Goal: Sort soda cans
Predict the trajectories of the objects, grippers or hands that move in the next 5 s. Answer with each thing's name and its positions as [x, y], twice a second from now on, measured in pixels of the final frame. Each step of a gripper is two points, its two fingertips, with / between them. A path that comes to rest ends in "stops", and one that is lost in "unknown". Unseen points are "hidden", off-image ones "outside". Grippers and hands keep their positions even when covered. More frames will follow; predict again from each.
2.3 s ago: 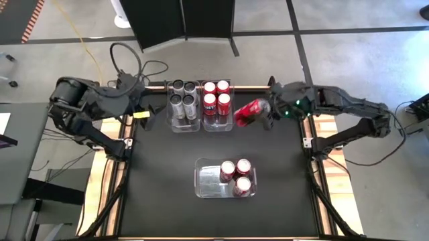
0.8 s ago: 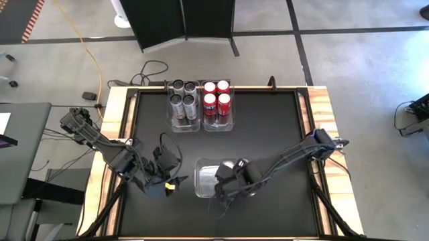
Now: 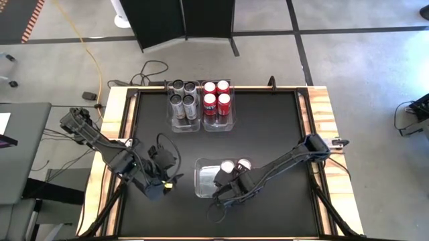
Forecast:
red soda can: [227, 187] [227, 187] [227, 187] [227, 187] [227, 187] [227, 187] [227, 187] [227, 187] [228, 188] [232, 186] [237, 177]
red soda can: [227, 171] [227, 171] [227, 171] [227, 171] [227, 171] [227, 171] [227, 171] [227, 171] [227, 172] [229, 171] [229, 163]
red soda can: [242, 170] [242, 170] [242, 170] [242, 170] [242, 170] [242, 170] [242, 170] [242, 170] [243, 170] [244, 166] [242, 155]
red soda can: hidden hidden [243, 186] [243, 186] [243, 186] [243, 186] [243, 186] [243, 186] [244, 185] [248, 181] [250, 168]
clear plastic bin: [225, 178] [225, 178] [225, 178] [225, 178] [225, 178] [225, 178] [225, 178] [225, 178] [227, 179] [230, 178] [232, 170]
robot's left gripper: [177, 160]/[183, 175] [170, 161]/[175, 177] [174, 161]/[177, 169] [175, 164]/[175, 164] [191, 170]/[191, 170] [190, 173]/[190, 173] [187, 166]/[187, 166] [189, 164]/[189, 164] [196, 171]/[196, 171] [200, 181]/[200, 181] [205, 180]/[205, 180]
robot's right gripper: [221, 192]/[230, 177] [220, 189]/[232, 174] [259, 173]/[269, 164] [269, 169]/[270, 169] [290, 180]/[290, 180] [286, 188]/[286, 188] [281, 201]/[281, 201] [262, 209]/[262, 209] [247, 207]/[247, 207] [248, 192]/[248, 192] [257, 174]/[257, 174]

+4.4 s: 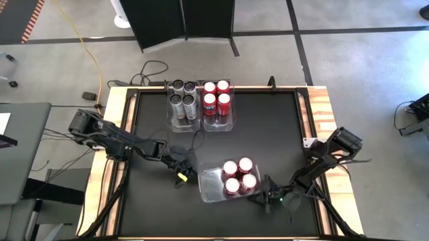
red soda can: [231, 188] [236, 179] [240, 171] [241, 170] [241, 170] [241, 170] [241, 170] [241, 170] [242, 167] [244, 158] [245, 156]
red soda can: [229, 172] [229, 165] [230, 159] [229, 159] [229, 159] [229, 159] [229, 159] [229, 159] [230, 155] [233, 147] [233, 145]
red soda can: [244, 169] [242, 158] [241, 148] [240, 147] [239, 147] [239, 147] [239, 147] [239, 147] [240, 144] [242, 136] [242, 135]
red soda can: [247, 184] [250, 171] [251, 160] [251, 158] [251, 158] [251, 158] [251, 158] [251, 158] [251, 154] [253, 146] [253, 144]
clear plastic bin: [229, 180] [231, 172] [233, 165] [234, 165] [234, 165] [234, 165] [234, 165] [234, 165] [235, 161] [237, 152] [237, 151]
robot's left gripper: [199, 179]/[199, 179] [203, 180]/[203, 180] [209, 180]/[209, 180] [218, 193]/[218, 193] [219, 197]/[219, 197] [202, 169]/[202, 169] [187, 175]/[187, 175] [190, 173]/[190, 173] [188, 175]/[188, 175] [187, 174]/[187, 174] [189, 180]/[189, 180]
robot's right gripper: [247, 195]/[247, 195] [256, 177]/[256, 177] [260, 165]/[260, 165] [259, 178]/[259, 178] [257, 202]/[257, 202] [229, 201]/[229, 201] [208, 210]/[208, 210] [222, 202]/[222, 202] [234, 188]/[234, 188] [242, 176]/[242, 176] [245, 198]/[245, 198]

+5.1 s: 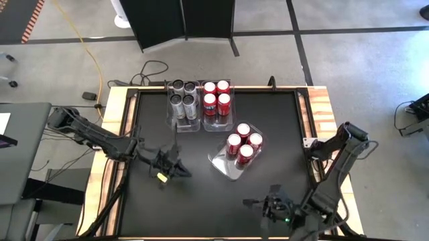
red soda can: [245, 156] [245, 156] [245, 156] [245, 156] [246, 156] [249, 156] [251, 156] [257, 154] [259, 151] [259, 139] [259, 127]
red soda can: [233, 145] [233, 145] [233, 145] [233, 145] [234, 146] [236, 147] [237, 148] [242, 149] [244, 147] [244, 137] [245, 127]
red soda can: [242, 135] [242, 135] [242, 135] [242, 135] [242, 135] [243, 136] [244, 136] [245, 136] [246, 134] [245, 124] [243, 114]
red soda can: [253, 144] [253, 144] [253, 144] [253, 144] [254, 144] [256, 143] [257, 143] [260, 140] [261, 137] [259, 125] [258, 114]
clear plastic bin: [237, 151] [237, 151] [237, 151] [237, 151] [239, 151] [242, 152] [245, 152] [251, 152] [253, 150] [253, 139] [253, 128]
robot's left gripper: [191, 176]/[191, 176] [192, 170]/[192, 170] [191, 165]/[191, 165] [207, 160]/[207, 160] [214, 161]/[214, 161] [215, 164]/[215, 164] [216, 164]/[216, 164] [230, 167]/[230, 167] [231, 166]/[231, 166] [230, 169]/[230, 169] [227, 174]/[227, 174]
robot's right gripper: [243, 200]/[243, 200] [238, 234]/[238, 234] [265, 233]/[265, 233] outside outside [277, 214]/[277, 214] [258, 192]/[258, 192] [258, 192]/[258, 192] [259, 179]/[259, 179] [264, 164]/[264, 164] [264, 152]/[264, 152]

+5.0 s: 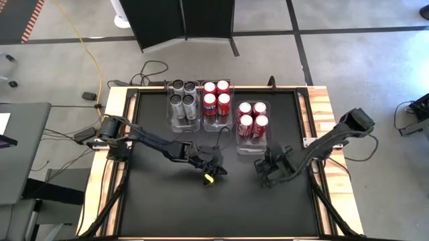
red soda can: [259, 127] [259, 112] [258, 104] stops
red soda can: [245, 127] [245, 111] [244, 104] stops
red soda can: [243, 114] [243, 99] [243, 93] stops
red soda can: [258, 114] [257, 100] [256, 93] stops
clear plastic bin: [253, 128] [253, 112] [253, 106] stops
robot's left gripper: [227, 174]/[227, 174] [220, 160]/[220, 160] [213, 159]/[213, 160] [210, 157]/[210, 157] [192, 144]/[192, 144] [171, 135]/[171, 135] [166, 144]/[166, 144] [166, 147]/[166, 147] [166, 138]/[166, 138] [170, 144]/[170, 144] [172, 149]/[172, 149]
robot's right gripper: [264, 152]/[264, 152] [261, 136]/[261, 136] [259, 127]/[259, 127] [253, 141]/[254, 140] [245, 126]/[245, 126] [230, 123]/[230, 123] [214, 139]/[214, 139] [226, 159]/[226, 159] [250, 140]/[250, 140] [254, 134]/[254, 134] [257, 138]/[257, 138]

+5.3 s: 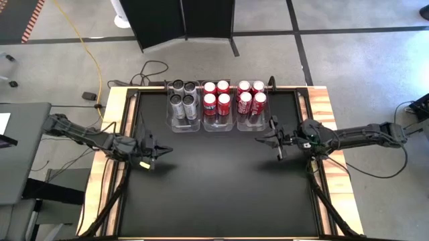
robot's left gripper: [173, 150]/[173, 150] [171, 149]/[171, 149] [167, 147]/[167, 147] [166, 149]/[166, 149] [165, 150]/[165, 150] [164, 146]/[164, 146] [164, 144]/[164, 144] [159, 142]/[159, 142] [162, 150]/[162, 150] [167, 144]/[167, 144] [168, 144]/[168, 144]
robot's right gripper: [256, 139]/[256, 139] [257, 140]/[257, 140] [256, 142]/[256, 142] [259, 140]/[259, 140] [262, 140]/[262, 140] [267, 141]/[267, 141] [272, 138]/[272, 138] [272, 134]/[272, 134] [274, 125]/[274, 125] [273, 130]/[273, 130] [272, 134]/[272, 134]

